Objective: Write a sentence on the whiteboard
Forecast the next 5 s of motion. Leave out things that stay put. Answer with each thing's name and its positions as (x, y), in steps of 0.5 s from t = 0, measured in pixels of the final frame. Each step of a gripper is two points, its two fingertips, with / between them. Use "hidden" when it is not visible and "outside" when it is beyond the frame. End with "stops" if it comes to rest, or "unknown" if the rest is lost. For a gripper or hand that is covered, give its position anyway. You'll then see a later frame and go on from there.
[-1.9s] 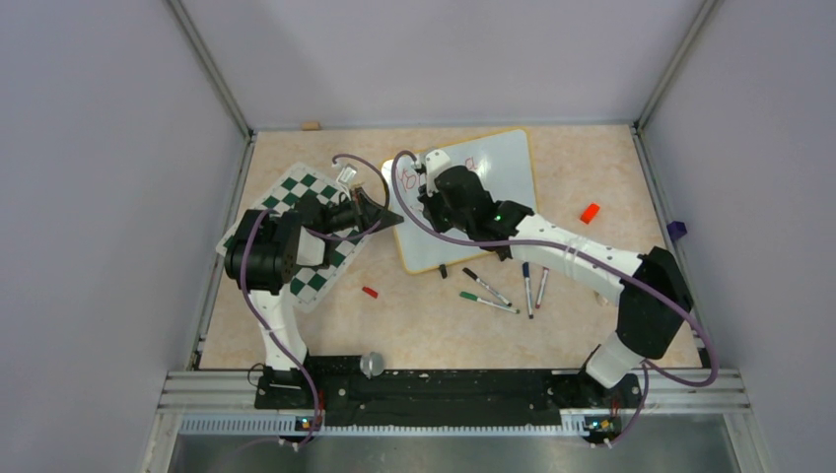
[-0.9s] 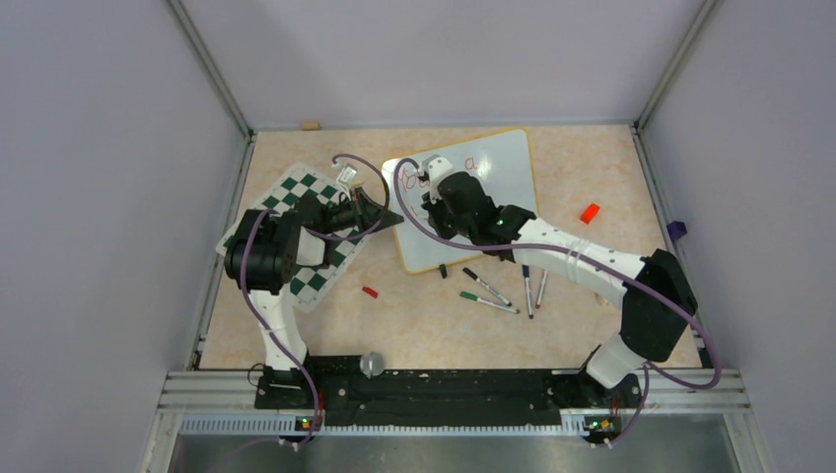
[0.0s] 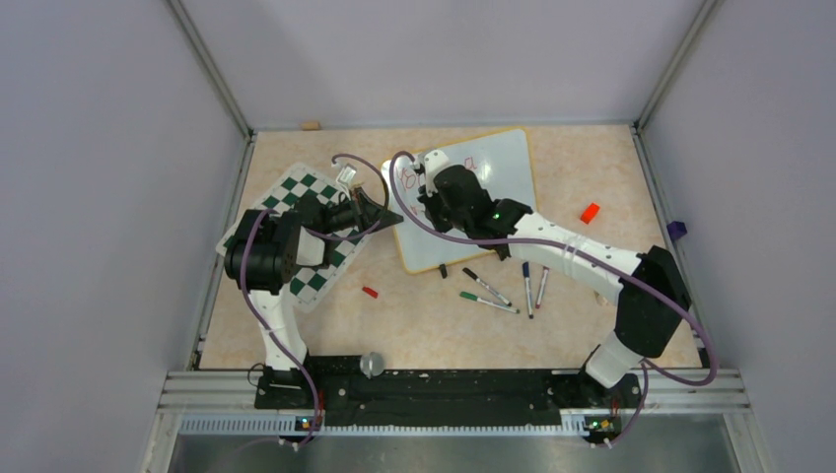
red-ink whiteboard marker: (425, 205) (426, 203) (428, 204) (431, 206) (436, 202) (443, 196) (444, 194) (440, 195) stops
robot's right gripper: (429, 211)/(432, 210) (429, 205)/(431, 203) (435, 215)/(437, 213) (437, 215)/(439, 214) (436, 205)/(438, 204) (441, 195)/(444, 194) (444, 195)/(447, 194) (441, 199)/(443, 197) stops

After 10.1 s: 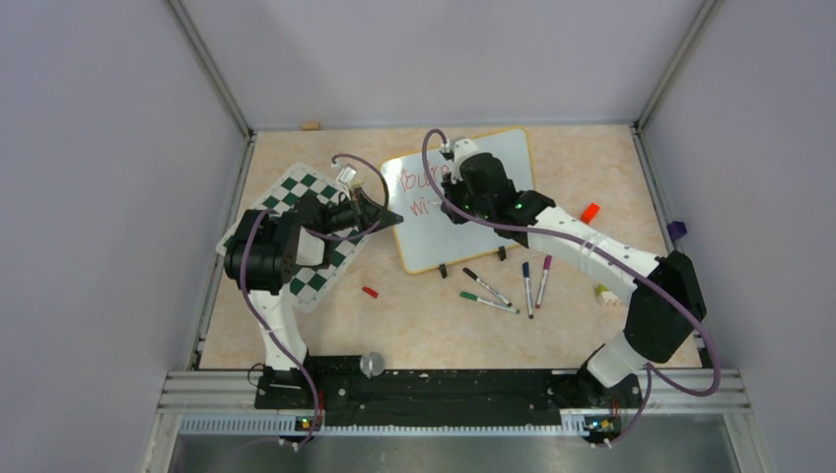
robot's right gripper: (445, 206)/(447, 205) (448, 214)/(451, 213) (444, 205)/(447, 204) (445, 204)/(448, 203) (447, 203)/(450, 202) (449, 202)/(451, 201) (457, 209)/(460, 209) (458, 212)/(460, 211) (456, 192)/(459, 191) (456, 197)/(458, 196) (456, 200)/(458, 199)

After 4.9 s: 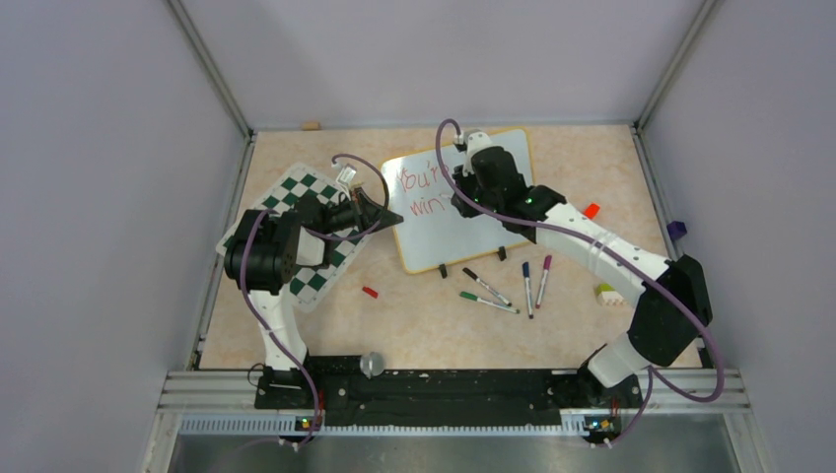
red-ink whiteboard marker: (453, 200) (457, 213) (457, 207) (455, 199) (455, 199) (456, 199) (458, 199) (461, 204) (465, 207) (471, 198) (473, 199)
robot's right gripper: (456, 199)/(458, 198) (460, 212)/(462, 211) (459, 207)/(462, 206) (456, 198)/(459, 197) (456, 199)/(458, 199) (459, 197)/(462, 197) (460, 197)/(463, 196) (465, 203)/(468, 202) (469, 211)/(471, 210) (473, 196)/(476, 195) (476, 200)/(478, 199)

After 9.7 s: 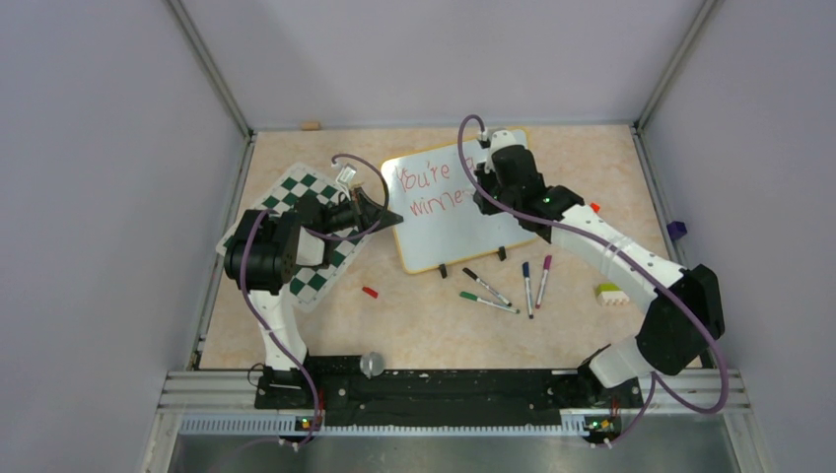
red-ink whiteboard marker: (475, 196) (478, 191) (479, 200) (479, 199) (478, 196) (486, 194) (488, 200) (470, 227) (453, 234) (448, 227) (447, 228)
robot's right gripper: (478, 196)/(481, 195) (482, 191)/(484, 190) (483, 200)/(486, 200) (484, 202)/(486, 202) (482, 197)/(485, 196) (485, 192)/(488, 191) (495, 195)/(498, 194) (470, 227)/(472, 226) (455, 234)/(457, 233) (448, 226)/(451, 225) (448, 227)/(451, 226)

